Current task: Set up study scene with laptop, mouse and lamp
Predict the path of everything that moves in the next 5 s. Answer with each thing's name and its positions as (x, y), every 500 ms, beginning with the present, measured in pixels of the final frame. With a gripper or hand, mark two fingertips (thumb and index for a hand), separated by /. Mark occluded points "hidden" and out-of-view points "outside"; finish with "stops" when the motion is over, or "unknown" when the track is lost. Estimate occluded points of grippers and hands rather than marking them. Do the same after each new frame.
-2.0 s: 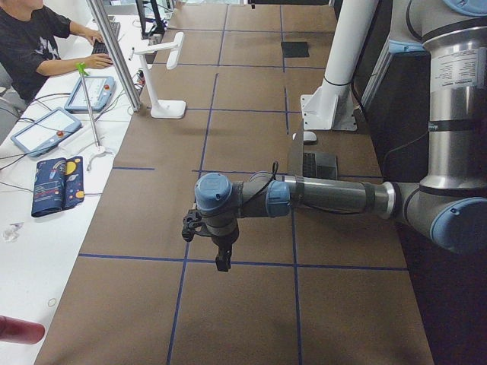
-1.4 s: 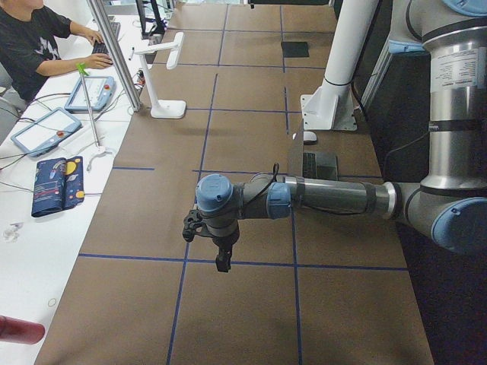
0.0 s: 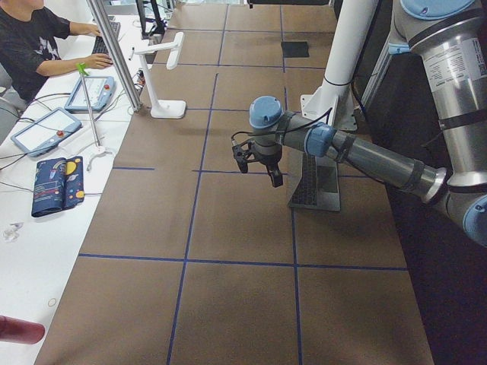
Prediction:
grey open laptop: (313, 176) (313, 176) (313, 176) (313, 176) (313, 176) (313, 176) (313, 176) (307, 175) (284, 168) (261, 161) (246, 144)
hand on the right: (105, 58)/(113, 62) (105, 58)/(113, 62) (105, 58)/(113, 62) (105, 57)/(112, 61) (104, 57)/(112, 61) (103, 56)/(111, 60) (100, 53)/(107, 56) (93, 47)/(97, 50) stops
robot's left gripper: (276, 183)/(266, 162) (290, 157)/(273, 141) (299, 151)/(279, 140) (308, 152)/(286, 144) (314, 154)/(292, 148) (313, 155)/(291, 150) (310, 154)/(289, 151) (310, 154)/(294, 151) (297, 145)/(296, 145) (258, 126)/(257, 126) (218, 106)/(217, 105)

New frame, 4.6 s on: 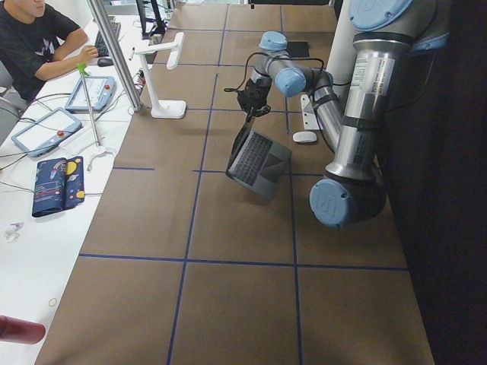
grey open laptop: (257, 160) (244, 142) (231, 124) (221, 111) stops
hand on the left: outside outside outside (68, 38)/(66, 41) (105, 20)/(110, 18) stops
robot's left gripper: (251, 123)/(249, 122) (215, 103)/(214, 103) (207, 87)/(206, 86) (208, 79)/(207, 79) (205, 85)/(204, 84) (205, 84)/(204, 84) (212, 84)/(197, 78) (223, 87)/(207, 77) (231, 95)/(216, 83) (229, 97)/(215, 84) (229, 99)/(214, 86)
robot's right gripper: (253, 8)/(250, 2) (253, 9)/(250, 3) (253, 9)/(250, 3) (253, 9)/(250, 3) (253, 9)/(250, 3) (253, 9)/(250, 3) (253, 9)/(250, 3) (251, 16)/(250, 11) (264, 32)/(267, 26) (276, 38)/(279, 33) (281, 42)/(283, 36)

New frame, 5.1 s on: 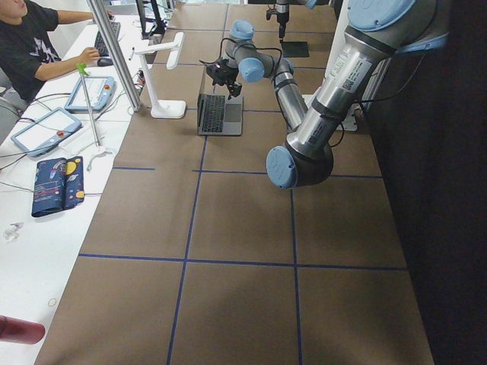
black mouse pad: (295, 49) (295, 50) (294, 51) (289, 53) (274, 59) (257, 63) (239, 67) (221, 71) (213, 73) stops
hand on the left: (107, 19)/(113, 17) outside outside outside (52, 5)/(49, 0) stops
robot's left gripper: (229, 99)/(214, 86) (228, 99)/(214, 86) (228, 98)/(213, 85) (227, 98)/(212, 84) (226, 98)/(211, 84) (223, 99)/(208, 85) (223, 99)/(208, 85) (223, 99)/(208, 85) (224, 101)/(209, 87) (238, 112)/(224, 99) (278, 129)/(268, 116)
robot's right gripper: (282, 43)/(283, 36) (285, 46)/(287, 40) (287, 45)/(287, 43) (283, 48)/(283, 48) (267, 54)/(267, 54) (240, 60)/(240, 60) (220, 63)/(220, 63) (205, 65)/(206, 65) (201, 59)/(205, 51) (212, 44)/(217, 35) (227, 30)/(231, 23)

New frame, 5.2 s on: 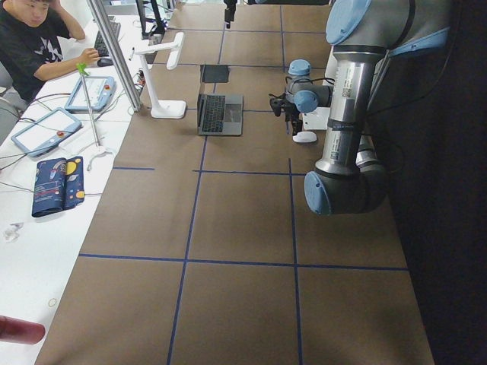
white computer mouse: (304, 137) (304, 137) (304, 137) (304, 137) (304, 137) (304, 137) (304, 137) (303, 136) (289, 124) (273, 111) (257, 92)
hand on the left: (50, 6)/(46, 0) (50, 6)/(46, 0) (50, 7)/(46, 0) (49, 7)/(46, 0) (49, 7)/(46, 0) (49, 7)/(46, 0) (52, 6)/(49, 1) (50, 11)/(51, 8) (52, 18)/(55, 19) (54, 24)/(58, 30) (54, 27)/(58, 33)
robot's left gripper: (295, 136)/(288, 122) (309, 142)/(305, 129) (308, 139)/(306, 126) (307, 139)/(304, 127) (307, 141)/(304, 128) (306, 142)/(303, 129) (305, 142)/(303, 132) (304, 141)/(302, 132) (293, 134)/(291, 125) (273, 117)/(273, 108) (255, 98)/(257, 90)

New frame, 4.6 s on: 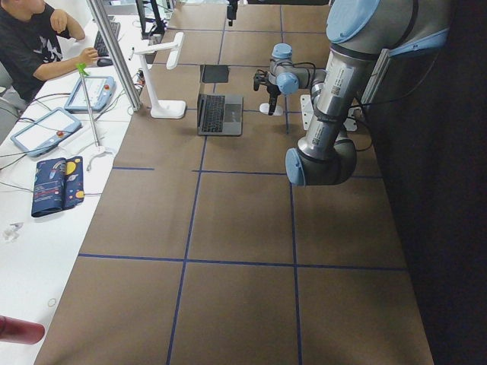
white computer mouse: (271, 109) (255, 90) (239, 77) (228, 70) (223, 66) (218, 62) (217, 67) (217, 72) (217, 76) stops
hand on the left: (54, 25)/(59, 32) (53, 27)/(57, 34) (53, 27)/(56, 33) (52, 27)/(56, 32) (52, 27)/(56, 32) (52, 27)/(56, 33) (50, 21)/(51, 24) (48, 16)/(45, 14) (46, 11)/(41, 6) stops
robot's left gripper: (270, 114)/(270, 106) (253, 95)/(255, 88) (240, 82)/(240, 75) (226, 73)/(227, 66) (219, 66)/(220, 59) (217, 67)/(218, 59) (217, 69)/(218, 61) (218, 67)/(220, 55) (222, 62)/(225, 51) (228, 65)/(230, 54) (231, 94)/(235, 81)

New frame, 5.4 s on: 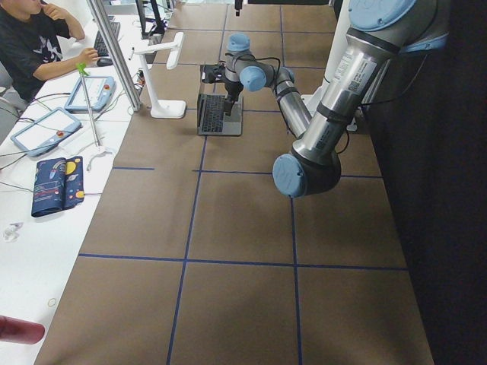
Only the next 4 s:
robot's left gripper: (228, 116)/(235, 103) (220, 162)/(232, 146) (209, 225)/(224, 204) (219, 250)/(229, 225) (223, 261)/(232, 235) (219, 260)/(228, 234) (220, 267)/(225, 240) (224, 272)/(227, 244) (223, 273)/(226, 245)
robot's right gripper: (238, 15)/(241, 8) (244, 1)/outside (251, 2)/outside (253, 5)/outside (255, 11)/(254, 5) (254, 12)/(253, 6) (253, 8)/(253, 2) stops

